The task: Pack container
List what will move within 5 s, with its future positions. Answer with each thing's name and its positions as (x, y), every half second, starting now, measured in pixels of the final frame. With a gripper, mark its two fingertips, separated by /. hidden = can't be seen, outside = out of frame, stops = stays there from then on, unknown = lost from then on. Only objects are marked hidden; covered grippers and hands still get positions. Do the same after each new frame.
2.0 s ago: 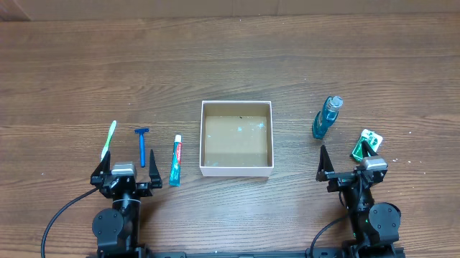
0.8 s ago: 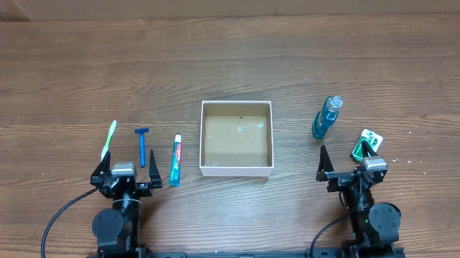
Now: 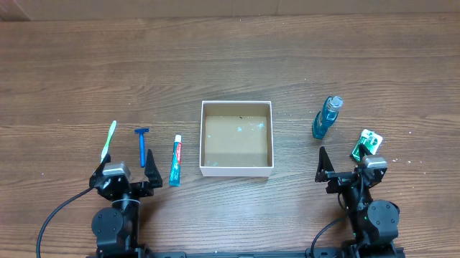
blue mouthwash bottle: (326, 118) (326, 118) (326, 118) (326, 118) (326, 118) (325, 115) (322, 108) (313, 96) hidden hidden hidden
robot's left gripper: (110, 156)/(149, 151) (105, 156)/(145, 148) (100, 143)/(141, 131) (102, 145)/(143, 133) stops
robot's right gripper: (322, 148)/(359, 145) (326, 110)/(365, 113) (321, 82)/(361, 85) (312, 101)/(348, 109) (319, 106)/(350, 116) (324, 109)/(345, 115) (327, 111)/(340, 115) (290, 83)/(305, 82) (221, 115)/(236, 113) (216, 114)/(229, 113) (207, 118)/(235, 115)

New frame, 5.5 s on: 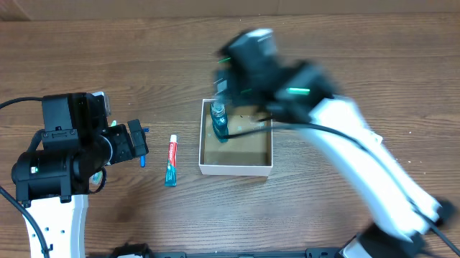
green soap packet: (367, 146) (367, 146) (367, 146) (367, 146) (369, 147) (331, 102) (255, 122) (248, 130) stops
robot's left gripper: (102, 146)/(144, 134) (102, 146)/(143, 134) (102, 146)/(143, 134) (102, 146)/(143, 134) (102, 146)/(143, 134) (102, 146)/(143, 134) (102, 146)/(143, 134) (102, 146)/(143, 134) (104, 145)/(145, 134) (153, 141)/(190, 140) (162, 153)/(195, 152)
robot's right gripper: (233, 79)/(277, 79) (382, 98)/(422, 125) (364, 127)/(394, 147) (354, 141)/(382, 158) (361, 147)/(374, 155) (313, 91)/(330, 93) (248, 121)/(263, 120) (241, 123)/(267, 122) (334, 82)/(375, 96) (344, 126)/(380, 144) (343, 126)/(379, 143)

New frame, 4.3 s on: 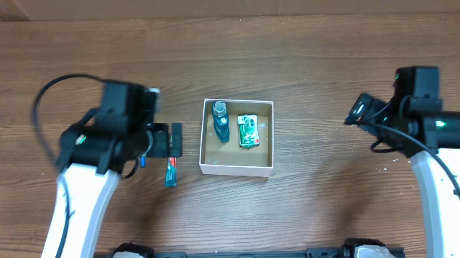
toothpaste tube: (172, 161) (172, 161) (173, 162) (175, 163) hidden hidden (226, 146) stops
blue razor: (142, 146) (142, 146) hidden hidden hidden hidden hidden hidden (142, 146) (142, 146) (157, 133)
robot's left gripper: (139, 138)/(180, 138) (158, 150)/(193, 149) (165, 163)/(191, 162) (178, 163)/(179, 163) (184, 126)/(186, 126) (234, 138)/(236, 139) (215, 116)/(247, 141) (111, 127)/(150, 116) (126, 153)/(157, 140) (140, 151)/(147, 148) (142, 150)/(143, 150)
robot's right gripper: (353, 113)/(390, 132) (343, 125)/(379, 143) stops

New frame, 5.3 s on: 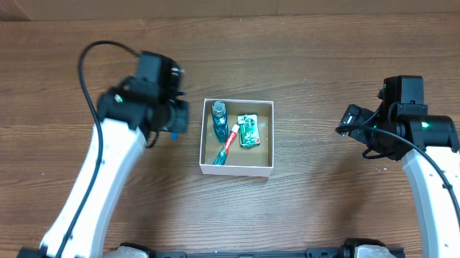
blue razor: (173, 118) (221, 142) (244, 158) stops
green toothbrush: hidden (104, 153) (104, 153) hidden hidden (110, 152) (114, 151) (150, 117) (222, 131) (239, 149) (240, 155)
robot's left gripper: (171, 117)/(172, 117) (237, 135)/(238, 136) (223, 130)/(238, 144) (80, 118)/(124, 108) (86, 149)/(120, 137) (101, 159)/(127, 149) (113, 154)/(115, 153) (139, 117)/(140, 117) (234, 129)/(235, 130) (226, 128)/(244, 147) (172, 104)/(213, 122)
robot's right gripper: (343, 124)/(379, 141) (343, 124)/(379, 141) (343, 124)/(379, 141) (343, 124)/(379, 141) (343, 125)/(379, 141) (343, 125)/(379, 141) (343, 125)/(379, 142) (343, 125)/(379, 142) (343, 124)/(379, 141) (343, 124)/(379, 141) (333, 119)/(370, 133)

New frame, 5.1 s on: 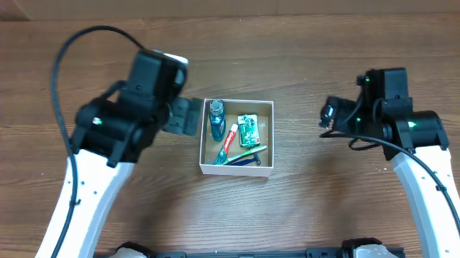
robot's left gripper: (147, 100)/(192, 109) (101, 94)/(143, 85) (92, 110)/(138, 101) (101, 166)/(144, 160) (104, 176)/(146, 169) (104, 177)/(147, 170) (104, 177)/(147, 170) (104, 177)/(147, 170) (104, 177)/(147, 170) (113, 166)/(153, 161) (117, 151)/(157, 149)
robot's right gripper: (322, 110)/(360, 119) (306, 63)/(344, 67) (328, 82)/(370, 89) (344, 141)/(383, 152) (344, 141)/(383, 153) (339, 156)/(377, 162) (325, 144)/(366, 139) (319, 149)/(358, 141) stops

